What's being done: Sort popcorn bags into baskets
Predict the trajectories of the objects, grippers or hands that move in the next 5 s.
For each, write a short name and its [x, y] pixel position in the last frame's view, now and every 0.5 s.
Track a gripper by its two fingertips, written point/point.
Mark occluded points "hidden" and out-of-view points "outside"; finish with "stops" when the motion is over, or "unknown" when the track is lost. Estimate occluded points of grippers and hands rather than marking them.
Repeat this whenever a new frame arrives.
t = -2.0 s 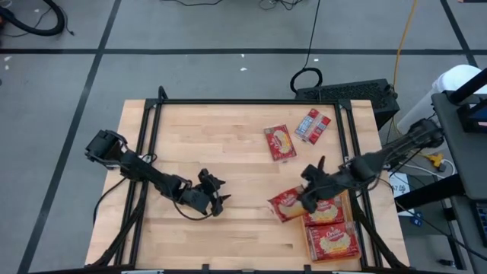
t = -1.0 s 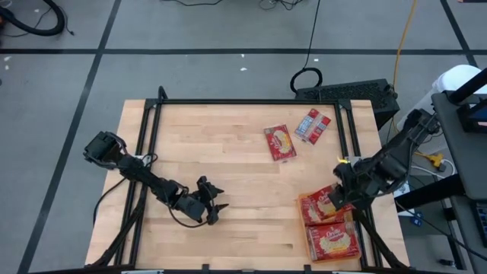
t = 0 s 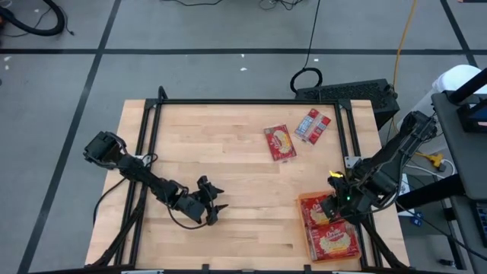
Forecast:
red popcorn bag: [280, 143] [280, 143] [280, 143] [280, 143] [280, 143] [250, 168] [243, 173] [242, 175] [244, 175] stops
robot's left gripper: [225, 191]/[228, 205] [225, 187]/[230, 200] [227, 180]/[232, 192] [228, 186]/[233, 198] [227, 186]/[232, 198] [227, 188]/[232, 200] [221, 181]/[226, 194] [220, 176]/[225, 188] [221, 177]/[226, 189] [221, 177]/[226, 189] [217, 179]/[220, 192]
robot's right gripper: [326, 205]/[331, 203] [331, 194]/[338, 191] [320, 173]/[326, 170] [278, 161]/[283, 158] [270, 149]/[276, 145] [238, 161]/[242, 158] [252, 158]/[258, 155] [254, 165]/[259, 162] [255, 169]/[263, 164] [253, 175]/[256, 172] [256, 172]/[256, 172]

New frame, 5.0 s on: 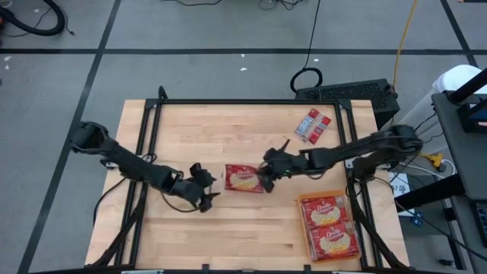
red popcorn bag: [245, 178] [279, 199] [320, 228] [348, 242] [339, 241] [335, 242] stops
robot's right gripper: [256, 172]/[256, 172] [290, 191]/[290, 191] [327, 216]/[327, 216] [356, 230]/[356, 230] [349, 229]/[349, 228] [342, 233]/[342, 233] [342, 236]/[343, 234] [349, 238]/[355, 232] [351, 232]/[354, 230] [336, 240]/[337, 239] [331, 235]/[331, 235]

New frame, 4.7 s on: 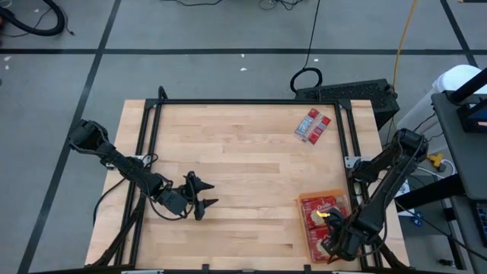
red popcorn bag: [313, 126] [313, 126] [313, 126] [313, 126] [313, 126] [307, 129] [283, 141] [248, 167] [247, 182] [244, 191] [240, 195]
robot's left gripper: [215, 187]/[218, 200] [215, 186]/[219, 199] [214, 184]/[219, 197] [215, 182]/[220, 194] [214, 184]/[218, 197] [215, 184]/[219, 197] [215, 179]/[219, 192] [219, 173]/[224, 187] [226, 175]/[228, 190] [236, 176]/[234, 191] [243, 183]/[240, 197]
robot's right gripper: [340, 239]/[340, 239] [311, 209]/[311, 209] [297, 149]/[298, 149] [298, 129]/[304, 125] [299, 137]/[306, 131] [302, 136]/[303, 135] [275, 145]/[275, 145] [253, 169]/[253, 169] [253, 184]/[253, 184] [248, 188]/[248, 188] [240, 194]/[240, 194]

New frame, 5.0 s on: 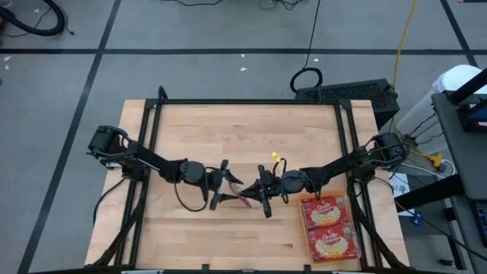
red popcorn bag: [240, 195] [236, 189] [215, 178] [206, 172] [212, 174] [220, 180] [242, 182] [251, 190] [249, 193] [238, 191] [229, 185]
robot's left gripper: [243, 183]/[240, 197] [238, 191]/[237, 192] [217, 179]/[217, 180] [214, 168]/[214, 170] [228, 173]/[228, 175] [226, 182]/[225, 190] [217, 173]/[217, 190] [229, 181]/[230, 196] [237, 190]/[237, 201] [227, 190]/[227, 191] [213, 188]/[213, 189]
robot's right gripper: [240, 194]/[240, 194] [236, 190]/[237, 188] [239, 184]/[241, 175] [234, 187]/[236, 177] [231, 187]/[232, 177] [233, 186]/[233, 185] [261, 181]/[261, 180] [269, 193]/[269, 193] [264, 193]/[264, 193] [266, 193]/[267, 186] [253, 193]/[254, 183]

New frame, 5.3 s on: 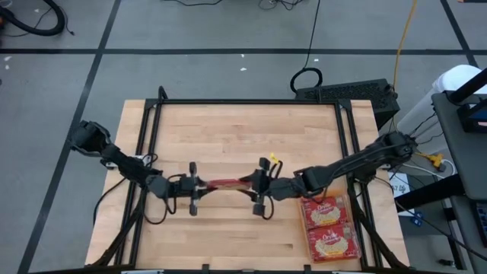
red popcorn bag: [229, 184] [229, 186] [230, 184] [255, 194] [301, 204] [317, 207] [320, 207] [323, 210] stops
robot's left gripper: [218, 187]/[218, 188] [220, 186]/[220, 188] [220, 185]/[220, 187] [220, 183]/[220, 193] [220, 182]/[220, 197] [219, 185]/[219, 198] [219, 184]/[220, 196] [219, 184]/[220, 196] [220, 183]/[220, 194] [220, 174]/[222, 185] [212, 172]/[212, 180]
robot's right gripper: [238, 189]/[240, 180] [242, 186]/[242, 184] [241, 184]/[242, 176] [262, 188]/[262, 187] [306, 204]/[306, 203] [330, 199]/[330, 198] [327, 208]/[327, 208] [333, 206]/[333, 204] [329, 201]/[329, 194] [283, 185]/[283, 179] [254, 172]/[254, 172]

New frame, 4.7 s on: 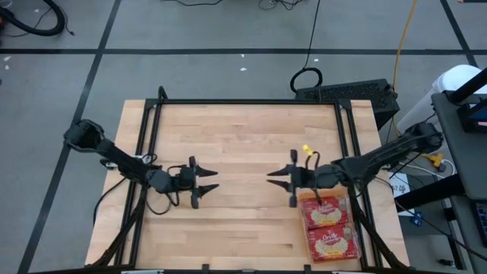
robot's left gripper: [219, 174]/[220, 185] [207, 173]/[208, 179] [200, 176]/[200, 177] [197, 176]/[197, 176] [196, 175]/[195, 175] [196, 175]/[195, 175] [196, 174]/[195, 176] [196, 175]/[196, 176] [198, 169]/[198, 170] [199, 159]/[199, 160] [194, 157]/[194, 158]
robot's right gripper: [268, 180]/[268, 175] [254, 172]/[254, 171] [272, 177]/[272, 177] [291, 173]/[291, 173] [301, 174]/[301, 174] [307, 169]/[307, 169] [305, 161]/[305, 161] stops

